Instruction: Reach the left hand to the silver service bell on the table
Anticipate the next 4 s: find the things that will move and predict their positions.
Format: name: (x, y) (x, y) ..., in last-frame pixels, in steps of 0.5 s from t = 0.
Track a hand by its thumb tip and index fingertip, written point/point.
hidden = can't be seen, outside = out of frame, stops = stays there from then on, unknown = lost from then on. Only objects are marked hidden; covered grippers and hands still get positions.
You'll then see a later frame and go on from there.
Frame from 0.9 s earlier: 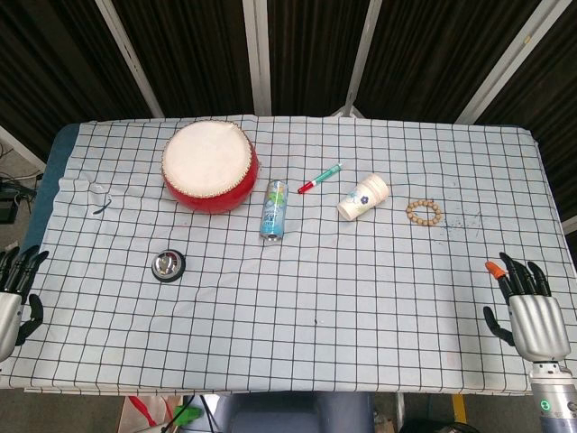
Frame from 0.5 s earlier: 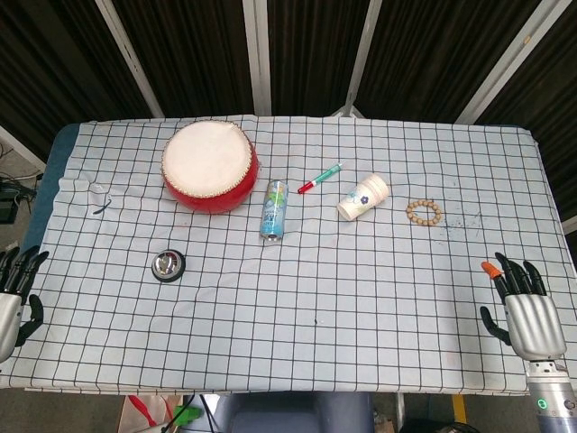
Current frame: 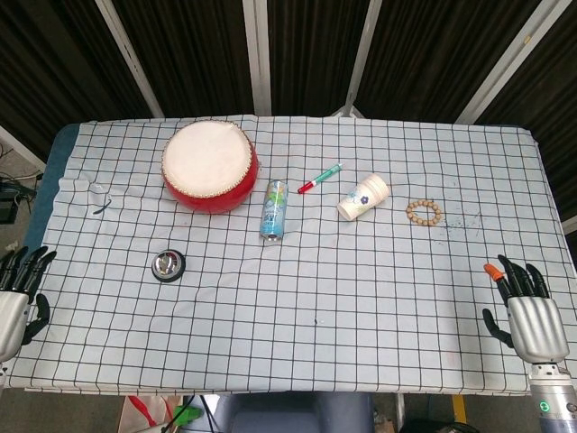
left hand: (41, 295)/(55, 253) (67, 285)/(86, 253) (107, 297)/(126, 266) (139, 290)/(158, 262) (142, 285)/(165, 255) (143, 287)/(162, 258) (144, 289)/(163, 258) (135, 282)/(152, 251) (111, 264)/(126, 223)

